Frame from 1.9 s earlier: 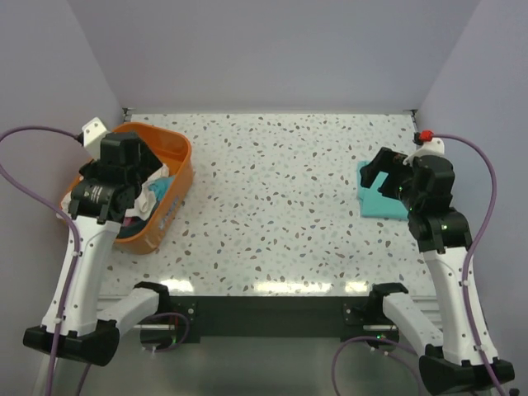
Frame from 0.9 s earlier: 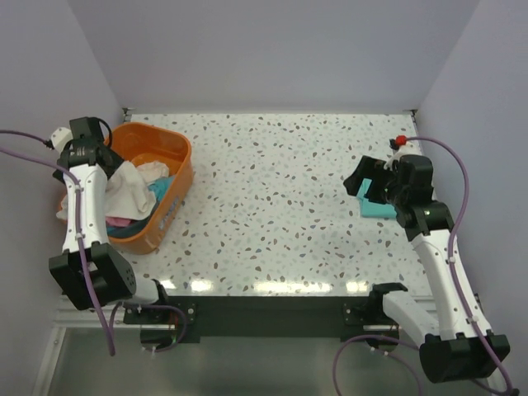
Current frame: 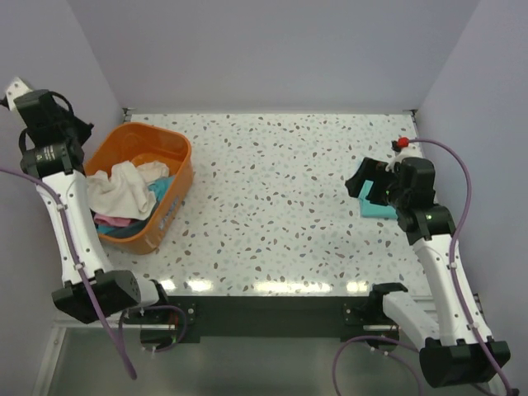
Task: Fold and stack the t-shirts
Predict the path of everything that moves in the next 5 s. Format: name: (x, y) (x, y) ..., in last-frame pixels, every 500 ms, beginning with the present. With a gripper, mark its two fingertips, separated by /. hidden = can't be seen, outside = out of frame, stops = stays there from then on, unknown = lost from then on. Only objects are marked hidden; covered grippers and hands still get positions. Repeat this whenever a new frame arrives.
white t-shirt with red Coca-Cola print: (120, 191) (120, 191) (120, 191) (121, 190) (121, 179) (123, 129) (226, 129) (282, 140) (296, 185) (276, 238) (274, 238)
robot's left gripper: (82, 127)/(82, 127) (58, 137)/(82, 108) (88, 208)/(108, 182) (87, 205)/(103, 183) (92, 176)/(93, 176) (101, 47)/(102, 47) (184, 45)/(184, 45) (293, 93)/(293, 93) (275, 109)/(278, 109) (201, 210)/(229, 205) (205, 266)/(232, 262)
robot's right gripper: (347, 182)/(375, 188) (348, 183)/(376, 189) (346, 186)/(374, 192) (346, 187)/(374, 192) (346, 187)/(374, 192) (347, 188)/(375, 194) (348, 187)/(375, 192) (363, 185)/(393, 194) (373, 191)/(404, 203) (356, 206)/(384, 217) (333, 221)/(360, 230)

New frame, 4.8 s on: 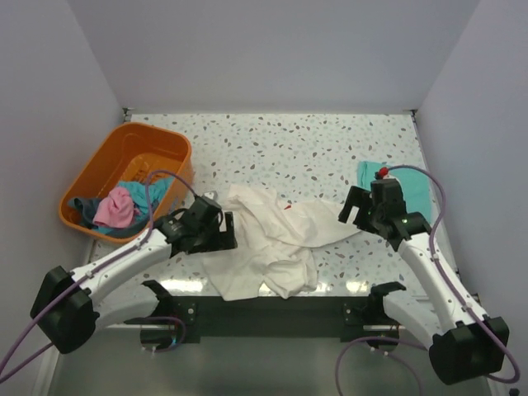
white t-shirt with red Coca-Cola print: (273, 238) (276, 238) (275, 219) (275, 215) (275, 214) (275, 213) (277, 207) (283, 183) (312, 169) (303, 212) (315, 201)
robot's left gripper: (209, 248)/(236, 244) (219, 252)/(246, 248) (225, 200)/(249, 195) (213, 197)/(239, 193) (203, 249)/(230, 243) (223, 236)/(223, 236) (210, 198)/(210, 198) (167, 132)/(167, 132) (75, 107)/(75, 107) (149, 91)/(149, 91) (201, 139)/(228, 130)
robot's right gripper: (340, 216)/(367, 225) (319, 219)/(344, 227) (311, 197)/(335, 206) (320, 184)/(346, 194) (333, 206)/(358, 216) (329, 205)/(348, 215) (347, 195)/(347, 196) (421, 127)/(421, 127) outside (484, 87)/(485, 87) (376, 104)/(404, 111)

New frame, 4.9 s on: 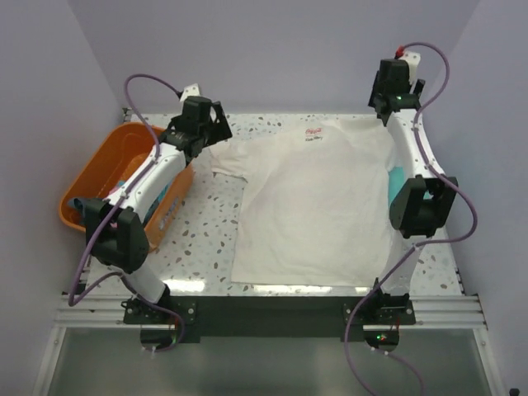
white t-shirt with red Coca-Cola print: (315, 203) (313, 192) (315, 192) (326, 195) (332, 196) (332, 196) (335, 191) (335, 191) (330, 193) stops
robot's left gripper: (199, 138)/(225, 129) (201, 136)/(228, 128) (193, 152)/(221, 143) (202, 166)/(229, 159) (196, 216)/(223, 209) (203, 207)/(228, 198) (235, 215)/(235, 215) (257, 263)/(278, 261) (213, 241)/(240, 233) (225, 241)/(240, 237) (236, 240)/(236, 240)
robot's right gripper: (384, 100)/(409, 106) (311, 149)/(340, 151) (243, 239)/(269, 230) (298, 261)/(326, 257) (288, 255)/(316, 250) (275, 275)/(304, 268) (311, 259)/(339, 265) (327, 245)/(355, 253) (319, 249)/(348, 256) (331, 269)/(357, 285) (332, 276)/(358, 291)

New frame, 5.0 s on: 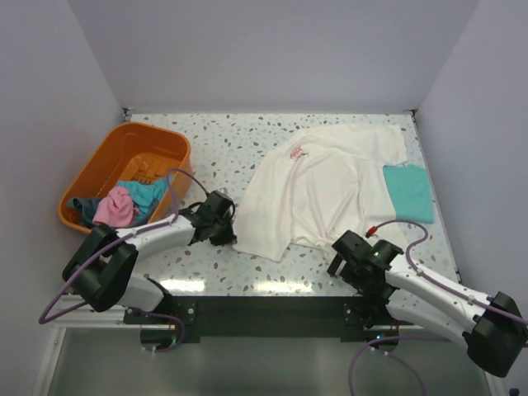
white t-shirt with red Coca-Cola print: (329, 193) (329, 193) (324, 187) (307, 157) (264, 187) (287, 206) (284, 192) (273, 179) (277, 199) (277, 225) (280, 213)
robot's left gripper: (235, 241)/(235, 241) (231, 237)/(231, 237) (237, 196)/(237, 196) (178, 74)/(178, 74) (58, 57)/(58, 57) (158, 50)/(158, 50) (173, 72)/(173, 72) (101, 76)/(101, 76) (63, 69)/(63, 69) (200, 91)/(200, 91) (223, 112)/(223, 112)
robot's right gripper: (332, 276)/(358, 291) (340, 278)/(346, 280) (350, 223)/(351, 223) (421, 134)/(421, 134) (427, 126)/(428, 126) (423, 107)/(424, 107) (383, 103)/(383, 104) (439, 118)/(440, 119) (471, 133)/(472, 133) (368, 142)/(368, 142) (353, 140)/(353, 140)

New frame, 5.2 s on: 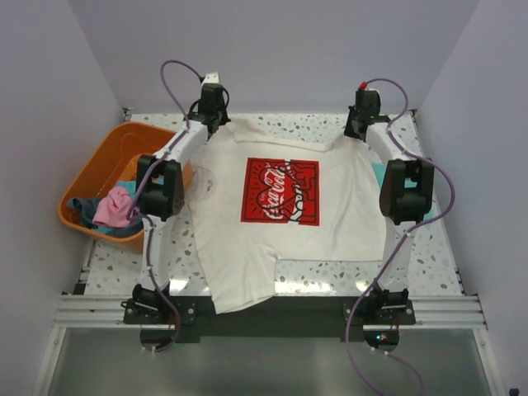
white t-shirt with red Coca-Cola print: (282, 206) (282, 211) (282, 216) (282, 218) (282, 220) (282, 220) (282, 220) (280, 214) (279, 209) stops
robot's left gripper: (221, 116)/(221, 116) (214, 137)/(214, 137) (210, 170)/(210, 170) (209, 184)/(209, 184) (198, 216)/(220, 206) (206, 188)/(230, 178) (228, 173)/(252, 167) (219, 163)/(242, 156) (222, 153)/(244, 147) (229, 160)/(257, 156) (205, 264)/(233, 261)
robot's right gripper: (351, 133)/(351, 133) (357, 136)/(357, 136) (361, 145)/(361, 145) (364, 150)/(364, 150) (368, 172)/(376, 171) (358, 170)/(387, 171) (344, 156)/(369, 164) (350, 159)/(373, 168) (350, 151)/(373, 160) (363, 156)/(389, 168) (362, 213)/(389, 227)

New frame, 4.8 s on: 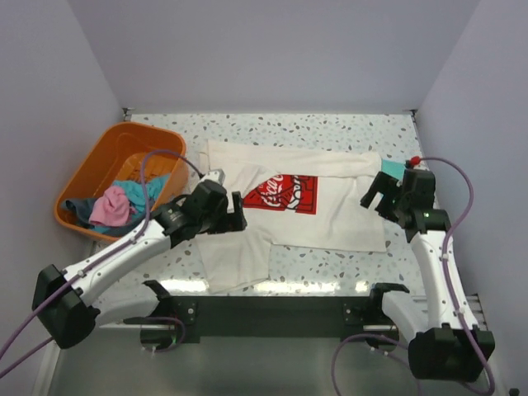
white t-shirt with red Coca-Cola print: (279, 208) (279, 208) (279, 208) (280, 207) (282, 205) (284, 201) (285, 195) (285, 185) (286, 179) (285, 174) (285, 175)
robot's left gripper: (217, 225)/(245, 222) (200, 286)/(226, 282) (205, 293)/(222, 291) (220, 285)/(220, 285) (229, 272)/(229, 272) (233, 253)/(233, 253) (236, 216)/(236, 216) (232, 171)/(232, 171) (233, 142)/(233, 142) (232, 128)/(232, 128) (219, 126)/(242, 120)
robot's right gripper: (362, 199)/(389, 212) (359, 224)/(384, 239) (359, 227)/(383, 244) (355, 238)/(375, 260) (357, 236)/(373, 256) (365, 244)/(365, 244) (367, 234)/(367, 234) (369, 210)/(370, 210) (367, 190)/(368, 190) (366, 180)/(367, 180) (363, 160)/(382, 171)

